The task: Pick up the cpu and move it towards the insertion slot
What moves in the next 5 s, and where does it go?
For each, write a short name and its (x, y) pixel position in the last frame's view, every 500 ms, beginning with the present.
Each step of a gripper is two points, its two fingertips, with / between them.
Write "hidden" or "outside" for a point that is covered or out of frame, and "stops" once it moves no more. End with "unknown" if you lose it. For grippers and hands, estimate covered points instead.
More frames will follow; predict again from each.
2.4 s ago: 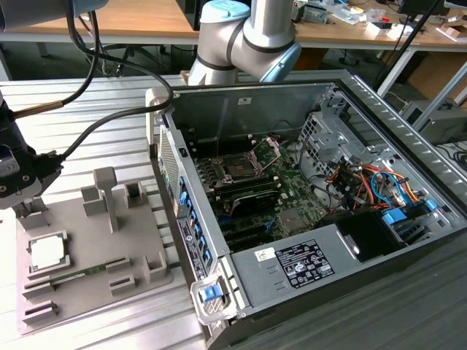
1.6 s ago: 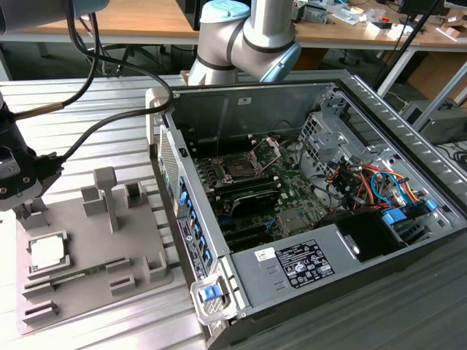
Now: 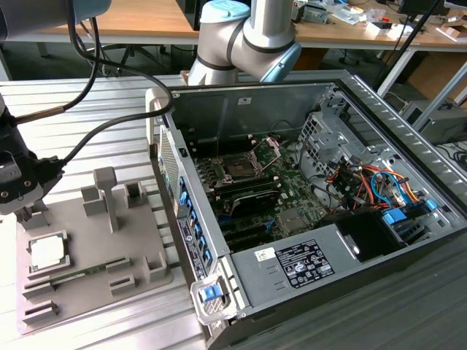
gripper: (25, 213)/(24, 214) (25, 214)/(24, 214) (25, 215)/(24, 215) (25, 215)/(25, 215) (25, 215)/(25, 215) (25, 215)/(25, 215) (30, 215)/(21, 216) (40, 212)/(10, 218) (45, 210)/(3, 219) stops

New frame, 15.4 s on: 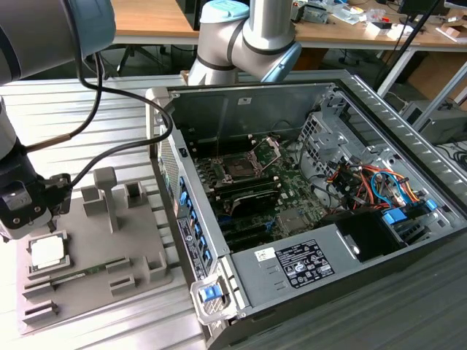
gripper: (51, 225)/(10, 234) (51, 227)/(11, 236) (51, 227)/(11, 236) (52, 229)/(11, 238) (52, 230)/(11, 239) (52, 232)/(12, 241) (52, 233)/(12, 242) (52, 234)/(12, 243) stops

